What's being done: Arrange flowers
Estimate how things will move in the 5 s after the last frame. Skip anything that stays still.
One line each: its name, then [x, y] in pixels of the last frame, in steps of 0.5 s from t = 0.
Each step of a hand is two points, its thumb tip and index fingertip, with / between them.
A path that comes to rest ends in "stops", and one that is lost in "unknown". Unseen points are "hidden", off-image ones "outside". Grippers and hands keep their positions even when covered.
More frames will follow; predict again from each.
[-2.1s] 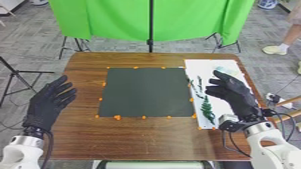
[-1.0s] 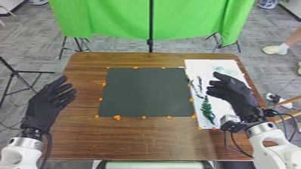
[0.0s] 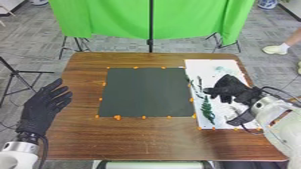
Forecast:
green fern leaf: [207, 110] [207, 110] [207, 110] [207, 110] [206, 111] [205, 111] [210, 111] [207, 105] [195, 93] [171, 89] [128, 97]
right hand: [211, 97]/[204, 91] [220, 110]/[204, 105] [220, 118]/[205, 114] [217, 121]/[205, 118] [211, 123]/[203, 123] [209, 124]/[203, 122] [214, 124]/[209, 121] [211, 117]/[206, 113] [200, 104]/[194, 99] [176, 98]/[171, 93] [133, 104]/[129, 99]

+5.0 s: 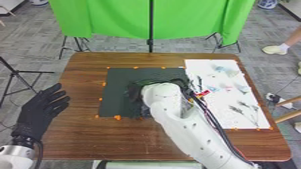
green fern leaf: [128, 97] [122, 100] [120, 102] stops
left hand: [68, 104]/[69, 98] [72, 102]/[73, 97] [74, 100]/[76, 94] [73, 100]/[74, 95] [71, 101]/[72, 96] [69, 102]/[70, 96] [66, 103]/[67, 97] stops
right hand: [133, 104]/[129, 99] [126, 110]/[120, 108] [123, 114]/[117, 111] [129, 104]/[122, 101] [136, 95]/[127, 91] [163, 92]/[152, 88] [220, 99]/[208, 97] [255, 106]/[243, 105] [257, 113]/[246, 112] [258, 118]/[248, 117] [255, 119]/[248, 116]

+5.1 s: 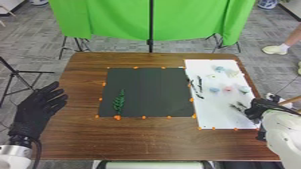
branching sprig with olive buds: [245, 112] [244, 107] [230, 87] [202, 89] [171, 95] [145, 101] [142, 102] stops
left hand: [66, 102]/[67, 97] [66, 103]/[67, 98] [66, 104]/[67, 98] [68, 104]/[69, 98] [70, 104]/[71, 98] [72, 104]/[73, 98] [75, 104]/[75, 98] [75, 104]/[76, 98] [76, 103]/[76, 98] [74, 104]/[75, 99] [72, 105]/[73, 99]
right hand: [254, 119]/[247, 116] [254, 115]/[247, 111] [239, 95]/[233, 89] [210, 96]/[205, 91] [178, 103]/[172, 99] [151, 109]/[146, 106] [148, 113]/[143, 109] [148, 114]/[142, 109] [149, 111]/[141, 104] [155, 93]/[143, 86] [187, 86]/[176, 83]

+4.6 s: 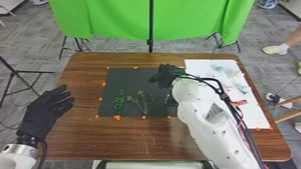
right hand: [160, 86]/[149, 81] [193, 86]/[183, 84] [201, 87]/[192, 85] [200, 90]/[192, 87] [198, 91]/[192, 88] [197, 92]/[191, 88] [196, 93]/[190, 88] [196, 94]/[190, 87] [196, 95]/[190, 89] [196, 96]/[190, 93] [196, 96]/[191, 93]

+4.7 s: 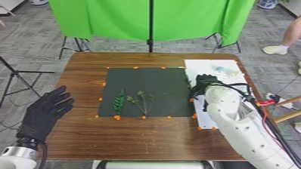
dark green forked sprig: [194, 87] [193, 86] [193, 85] [191, 80] [183, 79] [170, 103] [162, 103] stops
left hand: [73, 106]/[73, 100] [73, 106]/[73, 100] [73, 105]/[73, 99] [72, 105]/[73, 99] [72, 105]/[73, 99] [72, 106]/[73, 100] [73, 105]/[74, 99] [73, 105]/[74, 99] [73, 105]/[73, 99] [66, 103]/[67, 97] [63, 102]/[64, 96]
right hand: [196, 96]/[190, 94] [196, 96]/[191, 92] [196, 97]/[192, 90] [196, 93]/[191, 86] [189, 92]/[184, 85] [174, 110]/[170, 105] [167, 113]/[163, 108] [168, 113]/[160, 107] [177, 89]/[178, 74] [208, 95]/[204, 84] [214, 98]/[209, 88]

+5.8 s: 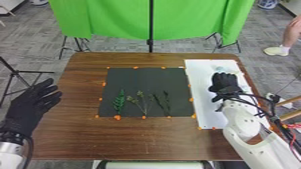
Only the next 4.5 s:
small blue flower: [214, 90] [161, 70] [127, 82] [93, 93] [97, 96] [100, 98] [103, 99] [105, 100] stops
left hand: [60, 99]/[61, 93] [56, 99]/[56, 93] [58, 95]/[59, 89] [61, 91]/[63, 85] [63, 91]/[64, 85] stops
right hand: [212, 100]/[210, 89] [164, 75]/[161, 69] [130, 87]/[126, 81] [97, 99]/[91, 92] [100, 100]/[95, 94] [103, 101]/[97, 96] [105, 102]/[100, 97] [108, 103]/[103, 98] stops

